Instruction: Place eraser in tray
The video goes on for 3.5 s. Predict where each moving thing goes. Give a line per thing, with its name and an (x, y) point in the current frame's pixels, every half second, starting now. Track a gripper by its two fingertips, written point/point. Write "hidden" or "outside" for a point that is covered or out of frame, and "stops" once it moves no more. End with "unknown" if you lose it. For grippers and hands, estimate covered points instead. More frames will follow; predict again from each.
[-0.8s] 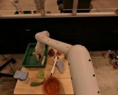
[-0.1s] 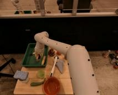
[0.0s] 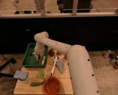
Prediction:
robot's right gripper: (38, 58)/(34, 57) (36, 58)/(35, 57) (36, 57)/(35, 57) (35, 57)/(35, 57) (38, 58)/(32, 56) (40, 58)/(29, 54) stops

